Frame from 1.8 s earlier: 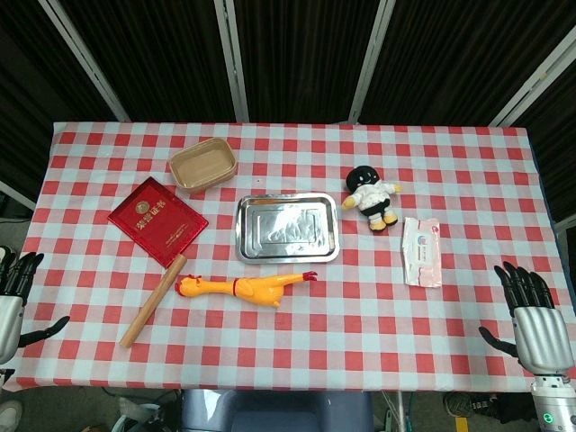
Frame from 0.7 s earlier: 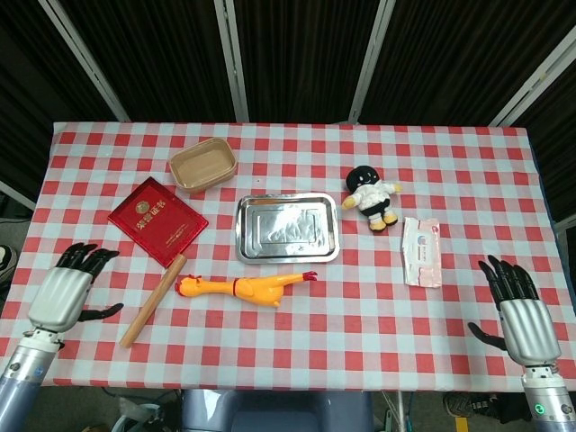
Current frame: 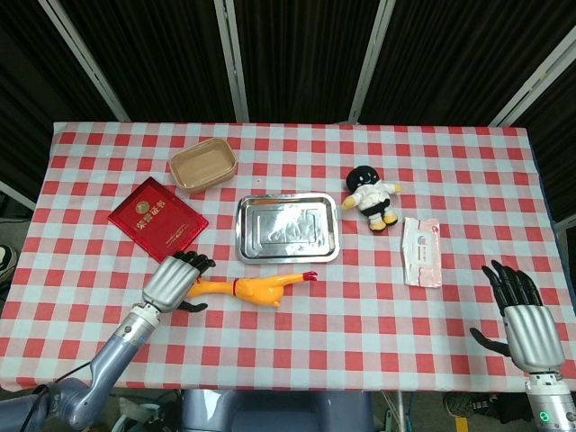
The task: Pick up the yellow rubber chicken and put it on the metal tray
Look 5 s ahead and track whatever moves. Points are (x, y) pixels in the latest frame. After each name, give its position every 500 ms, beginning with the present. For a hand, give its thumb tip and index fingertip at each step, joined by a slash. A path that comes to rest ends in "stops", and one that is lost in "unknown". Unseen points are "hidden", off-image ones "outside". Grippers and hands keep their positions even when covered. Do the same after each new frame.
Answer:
yellow rubber chicken: (247, 288) (247, 288) (247, 288) (252, 285) (259, 282) (276, 277) (298, 273) (314, 273) (325, 276) (331, 277) (334, 274)
left robot hand: (207, 305)/(215, 265) (225, 302)/(229, 271) (232, 296)/(234, 275) (236, 293)/(237, 274) (242, 288)/(243, 271) (256, 280)/(263, 261) (280, 275)/(288, 254) (295, 276)/(303, 255) (305, 280)/(312, 258) (313, 282)/(320, 261) (318, 279)/(325, 258)
right robot hand: (471, 328)/(482, 266) (474, 331)/(488, 268) (478, 333)/(491, 270) (478, 333)/(493, 271) (473, 334)/(487, 270) (436, 340)/(444, 269) (392, 342)/(385, 267) (366, 320)/(357, 247) (356, 307)/(348, 238) stops

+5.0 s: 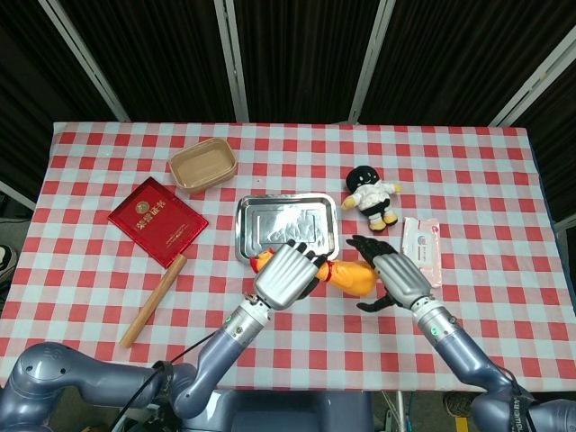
right robot hand: (357, 305)/(347, 241) (359, 295)/(349, 256) (360, 293)/(351, 261) (361, 293)/(352, 261) (364, 299)/(352, 254) (366, 302)/(353, 250) (366, 296)/(355, 260) (367, 292)/(356, 262) (369, 295)/(356, 253) (371, 309)/(356, 250) (366, 304)/(356, 258)

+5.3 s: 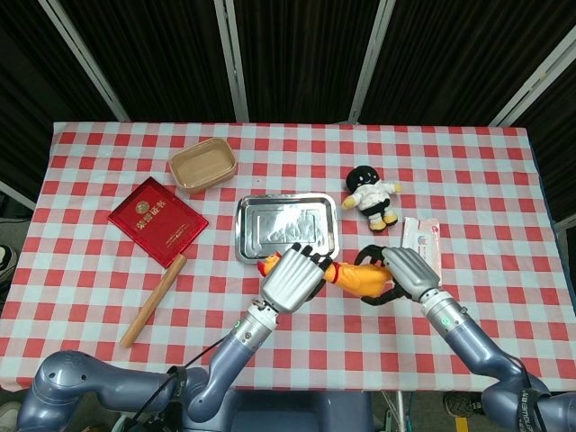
yellow rubber chicken: (343, 276) (343, 277) (345, 279) (339, 277) (320, 273) (284, 248) (272, 224) (283, 222) (293, 230) (290, 236) (290, 236)
left robot hand: (324, 281)/(330, 259) (324, 282)/(331, 261) (326, 283)/(333, 262) (319, 282)/(325, 261) (301, 277)/(304, 257) (264, 254)/(264, 236) (253, 233)/(251, 215) (266, 231)/(264, 213) (279, 242)/(279, 217) (268, 259)/(271, 209) (219, 263)/(219, 208)
right robot hand: (362, 298)/(356, 264) (361, 296)/(356, 265) (362, 299)/(358, 267) (370, 312)/(358, 243) (391, 299)/(384, 230) (414, 288)/(418, 219) (422, 292)/(427, 223) (429, 295)/(435, 225) (437, 296)/(446, 226) (438, 295)/(447, 225) (444, 286)/(456, 218)

